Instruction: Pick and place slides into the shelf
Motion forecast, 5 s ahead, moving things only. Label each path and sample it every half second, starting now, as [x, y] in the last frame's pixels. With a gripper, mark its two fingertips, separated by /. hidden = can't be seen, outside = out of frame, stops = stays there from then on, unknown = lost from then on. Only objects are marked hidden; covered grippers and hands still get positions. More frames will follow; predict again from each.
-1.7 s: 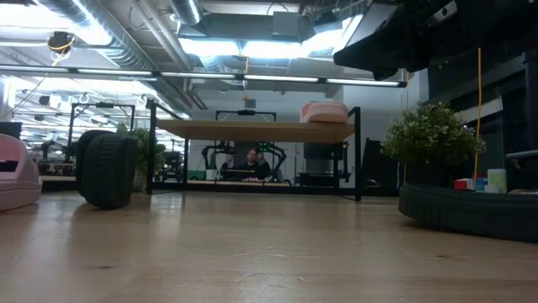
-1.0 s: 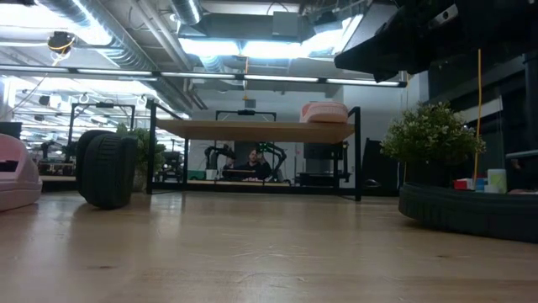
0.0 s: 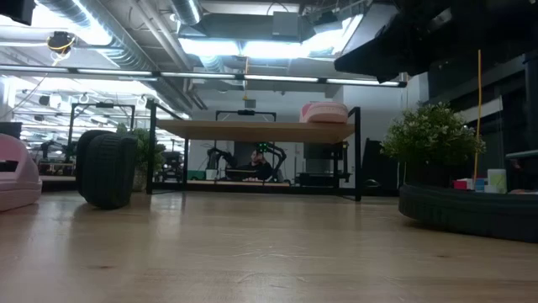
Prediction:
pink slide sandal: [13, 173] [15, 173] [16, 173] [17, 173] [18, 173] [8, 168] [15, 105] [58, 71] [106, 51] [161, 53] [216, 55]
robot's left gripper: outside outside outside outside outside outside outside [36, 47]/[36, 48] [136, 41]/[136, 41] [193, 32]/[193, 32] [228, 46]/[228, 46]

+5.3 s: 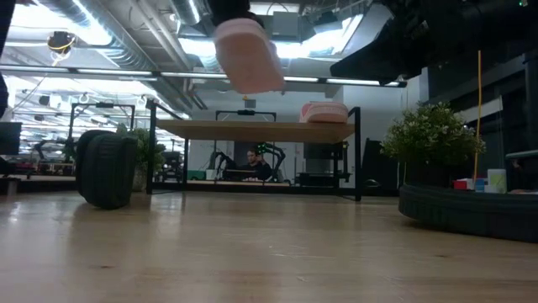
pink slide sandal: [249, 56] [260, 66] [266, 74] [276, 81] [276, 93] [277, 105] [280, 104] [279, 106] stops
robot's left gripper: [247, 56]/[247, 56] [256, 64]/[256, 64] [259, 68]/[259, 68] [269, 74]/[269, 74] [267, 85]/[267, 86] [267, 102]/[267, 102] [270, 103]/[270, 103] [268, 105]/[268, 105] [269, 109]/[269, 109] [272, 110]/[272, 110] [274, 109]/[274, 109]

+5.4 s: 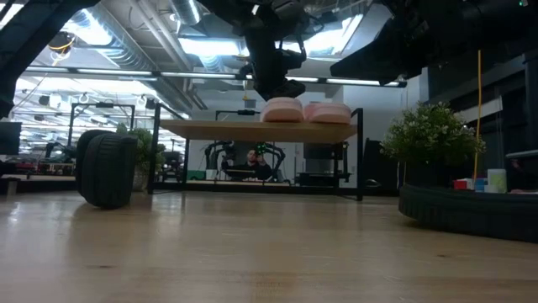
robot's left gripper: [277, 109]/[277, 109] [279, 108]/[282, 110] [279, 107]/[284, 111] [279, 94]/[284, 98] [264, 82]/[265, 83] [259, 92]/[259, 92] [258, 112]/[258, 112] [261, 116]/[261, 116] [263, 116]/[263, 116] [248, 117]/[248, 117] [239, 57]/[239, 57]

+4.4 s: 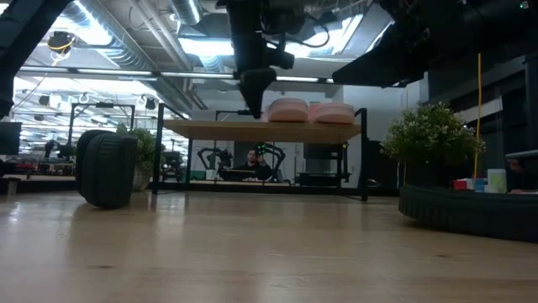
robot's left gripper: [255, 118]/[255, 118] [242, 72]/[242, 72] [214, 42]/[214, 42] [192, 58]/[192, 58] [180, 57]/[180, 57] [177, 54]/[177, 54] [175, 51]/[175, 51] [173, 56]/[173, 56] stops
robot's right gripper: [331, 77]/[330, 78] [331, 78]/[330, 78] [331, 79]/[331, 80] [332, 80]/[331, 81] [331, 80]/[331, 81] [331, 80]/[331, 81] [329, 73]/[329, 74] [329, 48]/[329, 48] outside outside outside

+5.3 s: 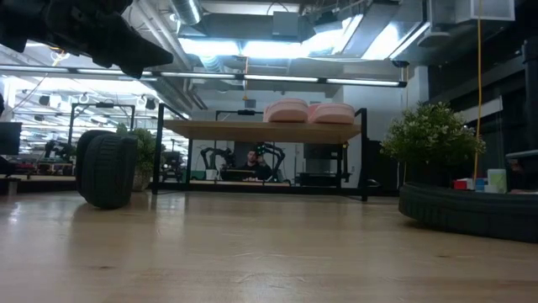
black slide sandal: [492, 210] [492, 210] [492, 210] [491, 209] [491, 209] [489, 210] [470, 205] [442, 197] [418, 185] [387, 176] [373, 181]
robot's right gripper: outside outside outside outside outside outside outside outside [514, 169]/[514, 169] [470, 150]/[470, 150] [421, 118]/[421, 118]

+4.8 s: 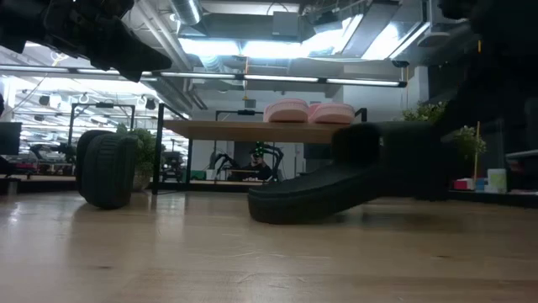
black slide sandal: [363, 174] [388, 190] [386, 194] [386, 194] [386, 194] [386, 194] [386, 194] [386, 194] [386, 195] [384, 194] [375, 189]
robot's left gripper: [171, 65]/[171, 65] [171, 65]/[171, 65] [171, 65]/[171, 65] [171, 65]/[171, 65] [169, 69]/[169, 69] [169, 69]/[169, 69] [168, 74]/[168, 74] stops
robot's right gripper: [431, 138]/[431, 138] [415, 82]/[415, 82] [446, 99]/[446, 100] [454, 103]/[454, 104] [466, 127]/[466, 128] [443, 144]/[446, 146] [432, 147]/[447, 157] [435, 157]/[460, 170] [426, 172]/[455, 184] [418, 169]/[449, 186] [405, 158]/[428, 172]

